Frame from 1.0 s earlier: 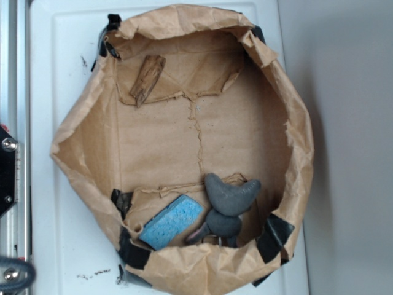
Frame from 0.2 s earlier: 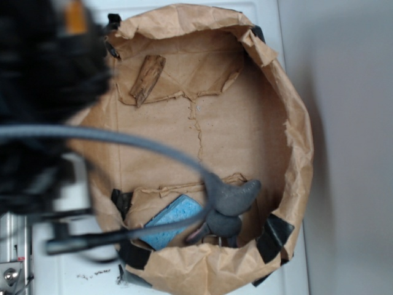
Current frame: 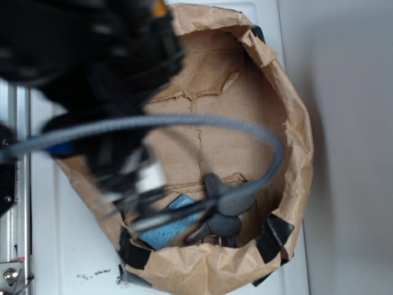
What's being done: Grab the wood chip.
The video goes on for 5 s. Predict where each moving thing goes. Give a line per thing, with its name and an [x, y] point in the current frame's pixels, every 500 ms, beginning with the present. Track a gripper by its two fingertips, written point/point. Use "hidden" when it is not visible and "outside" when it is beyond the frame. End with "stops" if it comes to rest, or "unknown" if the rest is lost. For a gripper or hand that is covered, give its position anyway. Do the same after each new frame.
black robot gripper: [151, 167]/[112, 178] [172, 156]/[133, 164] [196, 139]/[166, 120] [201, 133]/[171, 111] [200, 127]/[171, 104] [187, 110]/[158, 88] [171, 98]/[141, 76] [171, 97]/[141, 77] [167, 99]/[140, 80] [161, 95]/[140, 79] [157, 90]/[142, 79]

